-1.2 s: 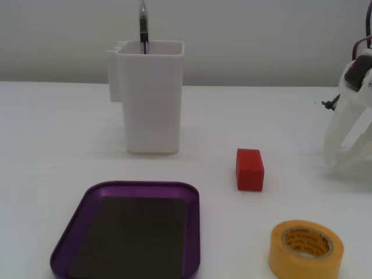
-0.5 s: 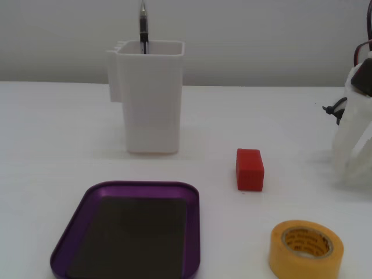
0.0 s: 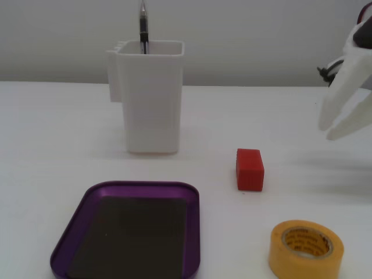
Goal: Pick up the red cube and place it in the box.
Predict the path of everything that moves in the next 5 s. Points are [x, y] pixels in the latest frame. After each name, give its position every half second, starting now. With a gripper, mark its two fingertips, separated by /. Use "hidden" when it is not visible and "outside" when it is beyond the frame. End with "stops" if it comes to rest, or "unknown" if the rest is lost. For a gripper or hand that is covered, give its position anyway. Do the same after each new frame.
red block: [250, 170] [250, 170] [250, 170] [250, 170] [253, 170] [263, 147] [224, 103] [176, 173] [128, 227] [111, 234] [108, 235]
gripper: [325, 117]/[325, 117] [300, 81]/[282, 71] [274, 117]/[235, 118] [269, 153]/[230, 153] [273, 184]/[239, 186] [266, 171]/[259, 171] [235, 78]/[228, 73] [159, 187]/[150, 185] [128, 231]/[117, 233] [153, 209]/[125, 212] [191, 140]/[163, 139]

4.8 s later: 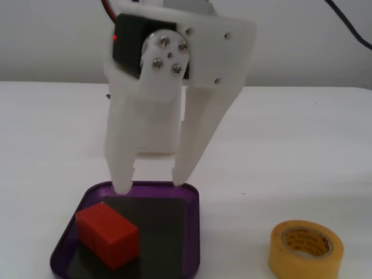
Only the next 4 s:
gripper: [160, 187]/[130, 189] [238, 86]/[213, 82] [307, 57]/[284, 50] [337, 103]/[315, 91] [343, 140]/[322, 127] [338, 170]/[318, 160] [339, 171]/[320, 163] [340, 169]/[340, 169] [340, 169]/[340, 169]

